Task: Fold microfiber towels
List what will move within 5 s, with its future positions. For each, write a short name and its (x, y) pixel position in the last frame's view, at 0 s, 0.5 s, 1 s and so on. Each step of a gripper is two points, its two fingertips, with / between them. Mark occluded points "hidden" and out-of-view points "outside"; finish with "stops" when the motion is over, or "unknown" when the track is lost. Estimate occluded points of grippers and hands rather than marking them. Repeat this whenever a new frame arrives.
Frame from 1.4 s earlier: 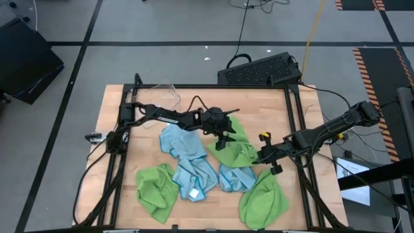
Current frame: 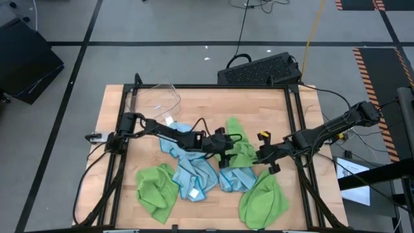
robot's left gripper: (235, 143)/(237, 154) (232, 134)/(234, 145) (236, 139)/(238, 150) (240, 133)/(243, 145) (240, 132)/(243, 144) (240, 132)/(243, 144) (240, 132)/(243, 144) (240, 132)/(243, 144) (242, 131)/(245, 143) (243, 130)/(246, 142) (242, 137)/(245, 149)
robot's right gripper: (254, 155)/(254, 155) (248, 149)/(248, 149) (251, 146)/(251, 146) (251, 155)/(251, 155) (250, 155)/(250, 155) stops

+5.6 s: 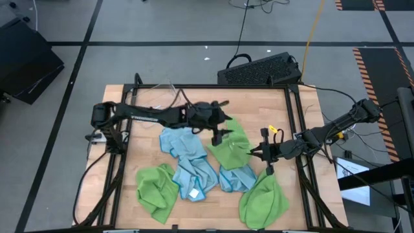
robot's left gripper: (232, 119)/(233, 130) (238, 132)/(236, 144) (238, 161)/(233, 171) (233, 171)/(229, 178) (232, 142)/(232, 150) (241, 142)/(240, 150) (241, 155)/(240, 163) (237, 154)/(236, 162) (245, 145)/(244, 153) (248, 145)/(245, 156) (248, 149)/(245, 157)
robot's right gripper: (247, 152)/(247, 152) (247, 151)/(247, 151) (250, 151)/(250, 151) (251, 151)/(251, 151) (252, 153)/(252, 153) (255, 159)/(255, 159) (255, 155)/(255, 155) (258, 164)/(258, 164) (260, 171)/(260, 171) stops

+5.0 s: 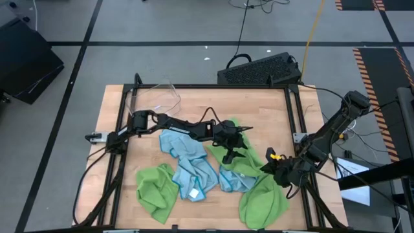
robot's left gripper: (248, 149)/(245, 157) (246, 153)/(246, 154) (238, 164)/(238, 164) (233, 175)/(233, 175) (233, 170)/(232, 176) (237, 169)/(235, 176) (237, 169)/(236, 177) (238, 163)/(239, 173) (236, 165)/(237, 173) (236, 170)/(236, 172) (237, 170)/(237, 174)

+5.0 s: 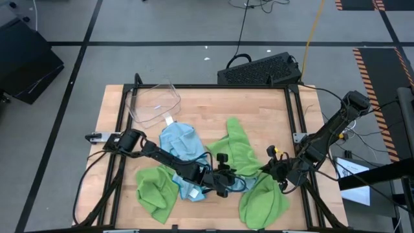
robot's left gripper: (237, 170)/(237, 174) (237, 173)/(237, 174) (237, 173)/(237, 174) (237, 174)/(237, 174) (238, 174)/(238, 174) (238, 173)/(238, 173) (238, 172)/(238, 173) (238, 171)/(238, 172) (238, 165)/(238, 172) (227, 153)/(228, 163) (227, 159)/(229, 167)
robot's right gripper: (259, 170)/(259, 170) (259, 170)/(258, 168) (259, 171)/(257, 166) (260, 179)/(257, 173) (260, 180)/(260, 179) (262, 190)/(258, 179) (260, 188)/(257, 179) (257, 185)/(257, 184) (254, 174)/(254, 174) (253, 164)/(253, 164) (253, 164)/(253, 164)

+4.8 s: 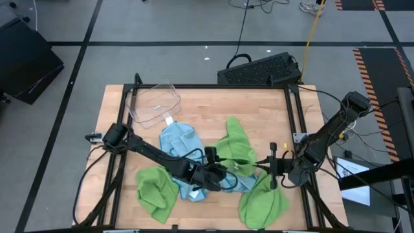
green microfiber towel: (234, 150) (234, 150) (234, 151) (234, 151) (234, 151) (234, 151) (234, 151) (235, 147) (236, 143) (237, 139) (235, 116)
robot's left gripper: (227, 158)/(228, 167) (226, 163)/(227, 170) (231, 159)/(233, 164) (231, 153)/(233, 158) (235, 163)/(235, 166) (231, 148)/(234, 160) (235, 150)/(236, 159) (236, 152)/(236, 160) (235, 157)/(235, 157) (228, 125)/(228, 125) (226, 80)/(226, 80)
robot's right gripper: (253, 164)/(253, 164) (253, 164)/(253, 164) (253, 166)/(253, 166) (253, 166)/(253, 166) (253, 167)/(253, 167) (253, 167)/(253, 167) (253, 167)/(253, 167) (253, 166)/(253, 166) (252, 162)/(252, 162) (261, 129)/(261, 129) (259, 90)/(259, 90)

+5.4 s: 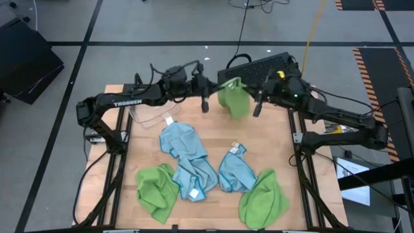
green microfiber towel: (234, 97) (234, 123) (221, 93) (222, 91) (228, 120) (227, 130) (226, 132) (225, 134) (224, 143) (222, 144) (221, 143)
robot's left gripper: (224, 87)/(224, 87) (227, 111)/(227, 111) (219, 63)/(219, 63) (217, 81)/(217, 81) (215, 133)/(215, 133) (214, 145)/(214, 145) (214, 137)/(214, 137) (212, 151)/(212, 151) (216, 163)/(216, 163) (211, 146)/(211, 146) (205, 136)/(205, 136)
robot's right gripper: (242, 86)/(242, 86) (247, 112)/(247, 112) (244, 73)/(244, 73) (237, 95)/(237, 95) (243, 137)/(243, 137) (243, 147)/(243, 147) (242, 132)/(242, 132) (240, 143)/(240, 143) (244, 158)/(244, 158) (241, 141)/(241, 141) (232, 130)/(232, 130)

